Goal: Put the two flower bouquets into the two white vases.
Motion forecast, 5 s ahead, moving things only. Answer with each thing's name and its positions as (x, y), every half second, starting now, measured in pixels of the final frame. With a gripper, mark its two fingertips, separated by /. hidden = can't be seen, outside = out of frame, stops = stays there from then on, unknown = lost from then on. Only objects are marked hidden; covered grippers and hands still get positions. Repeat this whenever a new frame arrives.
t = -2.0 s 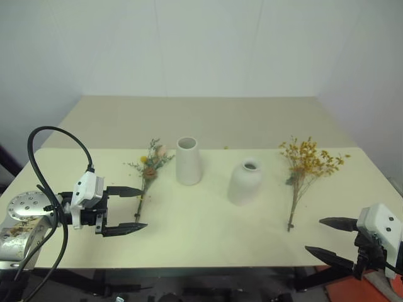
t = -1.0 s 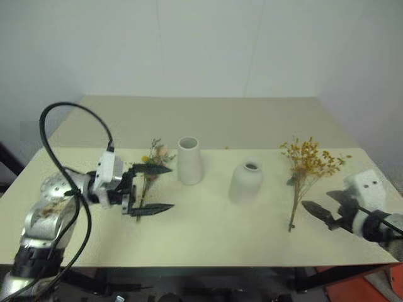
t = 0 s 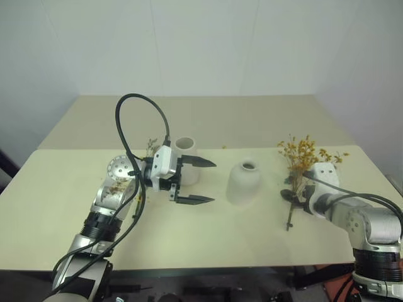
yellow flower bouquet: (304, 171) (316, 142) (331, 106) (322, 42) (285, 58) (276, 70) (253, 98) (237, 111) (237, 111) (244, 112) (244, 111)
left gripper: (217, 165)/(215, 199) (213, 166)/(212, 200) (210, 165)/(210, 199) (208, 159)/(209, 192) (208, 157)/(210, 190) (207, 159)/(208, 192) (204, 162)/(206, 194) (203, 162)/(205, 194) (186, 165)/(190, 197) (145, 176)/(164, 181) (132, 188)/(151, 190)
right gripper: (302, 189)/(281, 192) (311, 167)/(301, 169) (327, 138)/(323, 140) (290, 86)/(286, 85) (258, 104)/(254, 104) (252, 119)/(248, 118) (255, 130)/(238, 133) (280, 140)/(253, 143) (286, 160)/(259, 181) (256, 180)/(248, 215) (244, 185)/(246, 222)

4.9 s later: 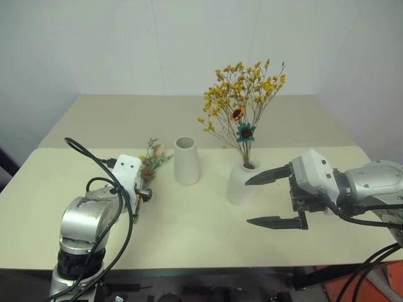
green bouquet with pine cone: (148, 174) (148, 174) (153, 177) (152, 171) (132, 73) (167, 45) (182, 47) (184, 66) (185, 92) (186, 118) (187, 122)
left gripper: (131, 189)/(150, 191) (137, 186)/(155, 189) (145, 190)/(149, 191) (144, 184)/(147, 185) (135, 98)/(139, 100) (172, 70)/(176, 71) (185, 71)/(189, 73) (184, 82)/(190, 88) (181, 97)/(190, 108) (178, 111)/(190, 128) (144, 114)/(157, 132)
right gripper: (244, 184)/(246, 220) (244, 192)/(247, 229) (249, 193)/(249, 230) (249, 190)/(249, 226) (250, 180)/(242, 214) (249, 174)/(233, 203) (245, 166)/(227, 191) (243, 165)/(223, 186) (243, 165)/(223, 185) (243, 165)/(223, 185) (256, 164)/(233, 184)

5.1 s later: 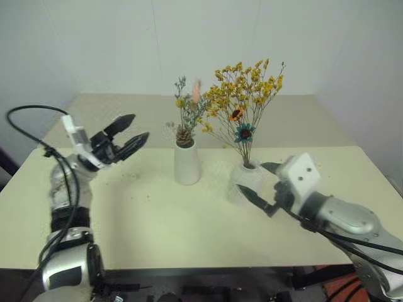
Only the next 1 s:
left gripper: (135, 115)/(149, 132) (132, 152)/(141, 181) (140, 150)/(149, 180)
right gripper: (259, 164)/(236, 184) (332, 179)/(309, 204) (351, 181)/(327, 205)

